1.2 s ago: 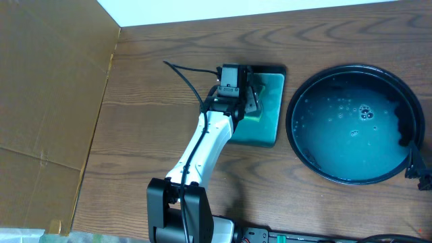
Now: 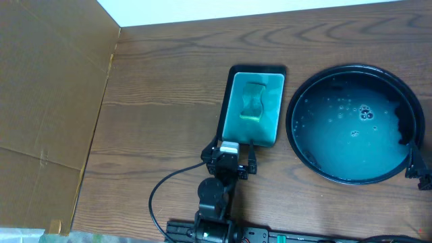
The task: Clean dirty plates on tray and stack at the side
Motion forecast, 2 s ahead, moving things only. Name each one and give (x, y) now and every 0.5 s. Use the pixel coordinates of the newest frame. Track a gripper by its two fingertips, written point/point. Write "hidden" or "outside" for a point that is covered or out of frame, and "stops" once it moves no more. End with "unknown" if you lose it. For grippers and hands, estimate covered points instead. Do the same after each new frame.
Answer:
left gripper: (217, 135)/(252, 140) (211, 134)/(247, 137) (209, 136)/(243, 135) stops

